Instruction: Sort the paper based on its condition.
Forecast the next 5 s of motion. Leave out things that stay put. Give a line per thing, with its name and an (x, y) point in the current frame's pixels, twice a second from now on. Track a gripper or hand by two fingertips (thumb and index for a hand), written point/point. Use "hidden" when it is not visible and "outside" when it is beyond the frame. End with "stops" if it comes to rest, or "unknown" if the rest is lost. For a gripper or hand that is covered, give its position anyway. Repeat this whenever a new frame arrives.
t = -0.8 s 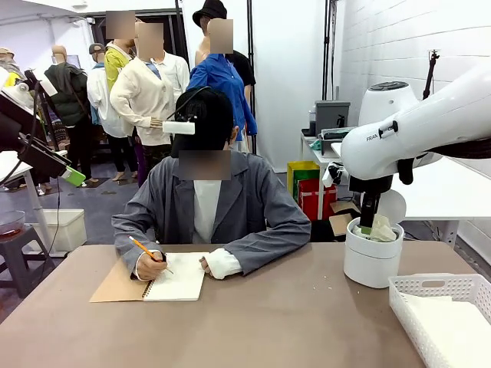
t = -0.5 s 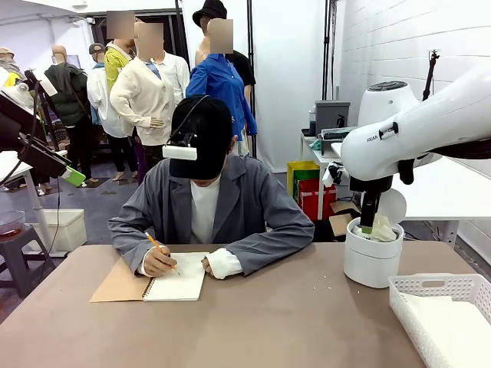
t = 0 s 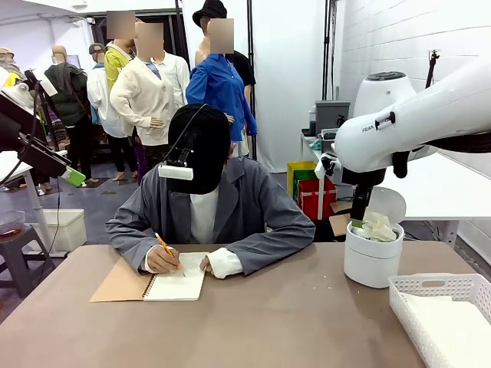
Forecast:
hand on the left: (179, 262)/(176, 268) (178, 263)/(174, 270) (171, 266)/(167, 272) (175, 265)/(172, 271) (183, 262)/(180, 268) (186, 261)/(182, 267) (186, 261)/(182, 267) (185, 261)/(181, 268) (184, 262)/(180, 268) (180, 263)/(176, 269) (177, 265)/(173, 271)
robot's right gripper: (363, 205)/(356, 226) (351, 199)/(341, 219) (352, 197)/(343, 218) (329, 185)/(321, 205) (300, 172)/(291, 191) (271, 155)/(257, 169) (248, 152)/(232, 165) (241, 156)/(226, 172) (248, 163)/(232, 178) stops

